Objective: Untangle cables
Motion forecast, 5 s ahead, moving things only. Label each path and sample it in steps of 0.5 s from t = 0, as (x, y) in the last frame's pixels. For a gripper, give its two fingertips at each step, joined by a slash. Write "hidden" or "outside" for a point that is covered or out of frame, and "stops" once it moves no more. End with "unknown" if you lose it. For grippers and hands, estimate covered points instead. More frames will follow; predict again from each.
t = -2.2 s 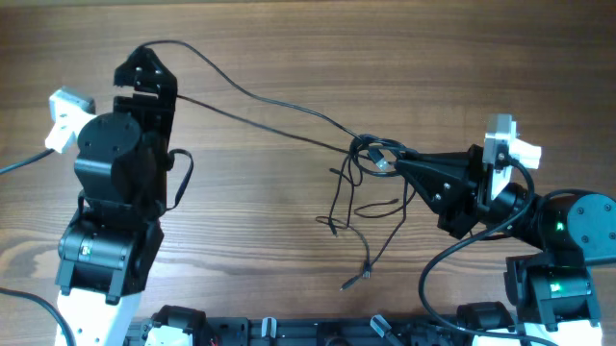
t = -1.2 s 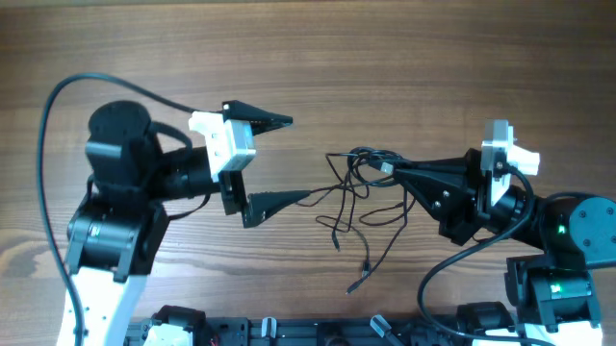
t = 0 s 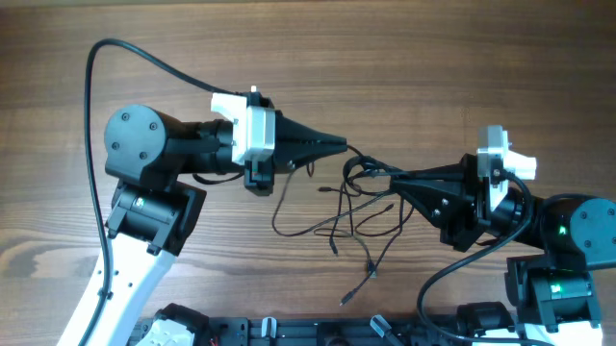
tangled black cables: (358, 204) (365, 193) (374, 184) (380, 167) (382, 166) (385, 165) (338, 140) (351, 149) (365, 157) (370, 164) (372, 170)
robot's left gripper: (346, 144)/(346, 144) (291, 77)/(298, 81) (293, 103)/(330, 124) (364, 139)/(384, 142) (379, 132)/(381, 132) (389, 129)/(389, 129) (338, 108)/(338, 108) (375, 126)/(375, 126) (369, 127)/(369, 127) (315, 122)/(315, 122) (361, 142)/(361, 142)
robot's right gripper: (392, 180)/(392, 179) (393, 180)/(393, 179) (402, 155)/(403, 154) (410, 145)/(410, 144) (409, 145)/(409, 144) (407, 146)/(408, 145) (398, 155)/(425, 117) (387, 167)/(410, 137) (406, 145)/(407, 144) (457, 119)/(460, 119) (398, 155)/(411, 137)

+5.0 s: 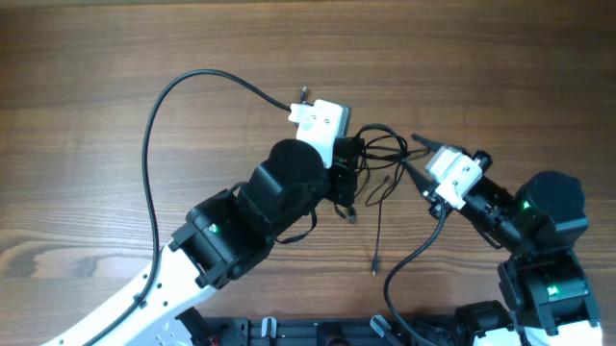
tangled black cables: (372, 170) (381, 175) (387, 182) (377, 179) (373, 179) (373, 179) (373, 179) (376, 174) (382, 160) (389, 147) (394, 152)
robot's left gripper: (361, 142)/(361, 142) (364, 145)/(364, 145) (355, 138)/(355, 138) (333, 134)/(370, 145) (352, 146)/(378, 162) (366, 143)/(385, 158) (359, 137)/(378, 152) (377, 151)/(380, 154) (368, 149)/(383, 161) (384, 138)/(384, 138) (384, 126)/(384, 126)
robot's right gripper: (398, 155)/(411, 137) (436, 120)/(437, 120) (466, 133)/(493, 155) (448, 162)/(488, 188) (454, 165)/(492, 196) (454, 168)/(492, 199) (454, 168)/(492, 200) (454, 168)/(492, 200) (450, 170)/(490, 199) (414, 171)/(457, 179) (400, 144)/(427, 143)

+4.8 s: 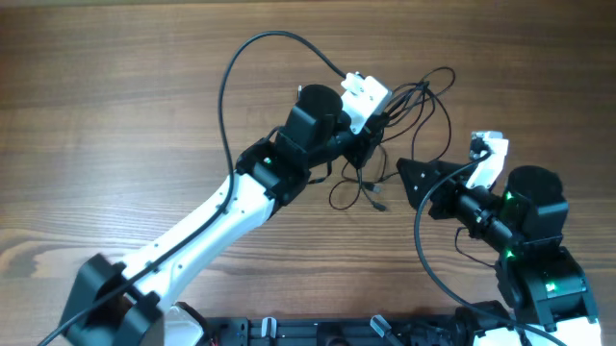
tangled black cables: (393, 139) (397, 170) (399, 169) (395, 163) (391, 157) (381, 154) (330, 135) (326, 139) (360, 161) (385, 175) (397, 185)
robot's left gripper: (387, 118)/(387, 118) (400, 152)/(400, 152) (400, 154)/(400, 154) (380, 121)/(380, 121) (362, 137)/(362, 137) (343, 146)/(343, 146) (267, 115)/(267, 115) (263, 107)/(263, 107) (325, 139)/(325, 139) (379, 157)/(379, 157) (380, 150)/(380, 150)
robot's right gripper: (400, 160)/(431, 161) (399, 140)/(425, 136) (407, 139)/(408, 139) (405, 141)/(405, 141) (437, 102)/(437, 102) (607, 66)/(576, 71) (613, 100)/(561, 129) (446, 134)/(453, 178) (396, 149)/(418, 150) (413, 162)/(455, 137) (433, 143)/(433, 143)

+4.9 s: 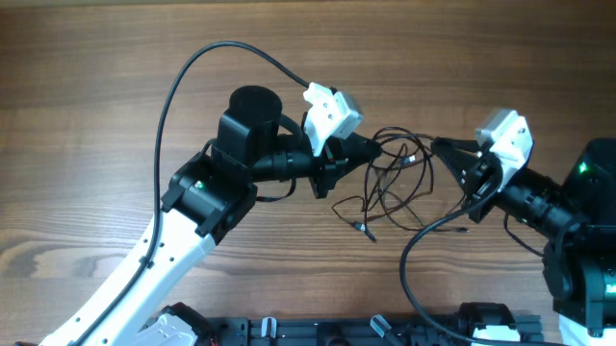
tangled black cables: (397, 184) (398, 190) (428, 171) (413, 182) (395, 189) (377, 195) (432, 188) (392, 195) (382, 205) (380, 177) (404, 174)
robot's left gripper: (380, 150)/(380, 150) (391, 166)/(391, 167) (399, 164)/(399, 165) (378, 125)/(390, 138) (353, 138)/(370, 188) (347, 146)/(348, 146) (282, 99)/(298, 100) (367, 138)/(384, 178) (381, 155)/(386, 181) (343, 117)/(344, 118) (394, 128)/(395, 128)
robot's right gripper: (433, 143)/(434, 142) (431, 145)/(431, 144) (479, 124)/(479, 124) (428, 151)/(428, 150) (406, 185)/(406, 184) (414, 166)/(414, 166) (493, 129)/(494, 129) (409, 174)/(409, 174) (406, 198)/(406, 195) (419, 145)/(456, 132) (418, 141)/(460, 127)

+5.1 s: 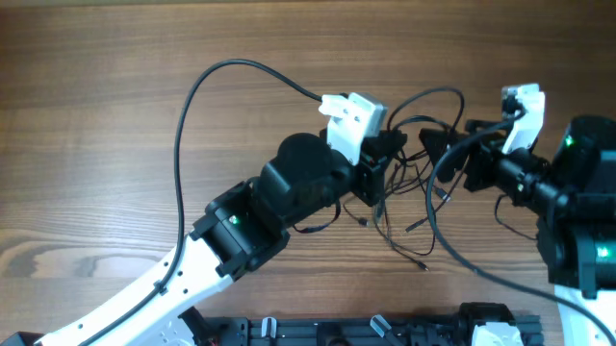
tangled black cables: (409, 173) (397, 170) (384, 176) (383, 194) (377, 210) (383, 207) (370, 199) (365, 197) stops
robot's left gripper: (404, 137)/(404, 137) (358, 132)/(358, 132) (332, 123)/(333, 124) (380, 150)/(380, 151) (392, 152)/(398, 164) (340, 156)/(371, 198) (326, 141)/(362, 167) (334, 143)/(364, 167) (322, 169)/(350, 176) (372, 198)/(391, 201) (312, 145)/(340, 137)
robot's right gripper: (424, 130)/(468, 123) (427, 122)/(470, 128) (415, 131)/(457, 121) (406, 156)/(427, 121) (412, 148)/(415, 143) (433, 124)/(467, 109) (436, 127)/(471, 115) (435, 130)/(470, 119) (437, 132)/(472, 122) (437, 135)/(471, 126) (438, 136)/(473, 127)

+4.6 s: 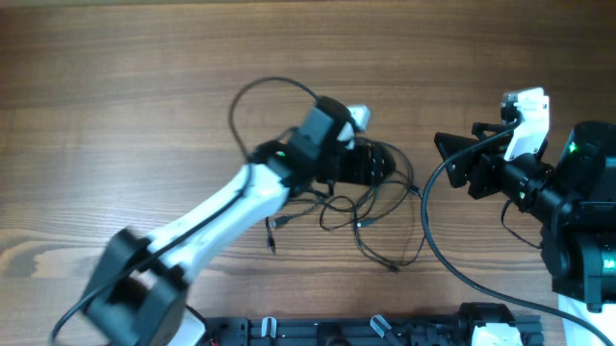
tangled black cables: (362, 197) (362, 197) (362, 197) (361, 197) (359, 196) (342, 173) (337, 177) (342, 192) (376, 216) (368, 199) (352, 168)
robot's left gripper: (364, 166)/(394, 170) (313, 157)/(342, 145) (349, 171)/(362, 166) (316, 180)/(326, 179) (331, 171)/(331, 171) (307, 107)/(307, 107) (309, 126)/(309, 126) (330, 146)/(330, 146) (384, 160)/(384, 160) (352, 125)/(384, 183) (347, 124)/(379, 172)
robot's right gripper: (437, 136)/(472, 127) (438, 136)/(473, 127) (438, 136)/(473, 128) (438, 140)/(473, 131) (437, 143)/(472, 134) (437, 143)/(471, 134) (417, 148)/(446, 130) (401, 172)/(422, 118) (404, 196)/(407, 156) (423, 116)/(423, 115) (421, 121)/(421, 121)

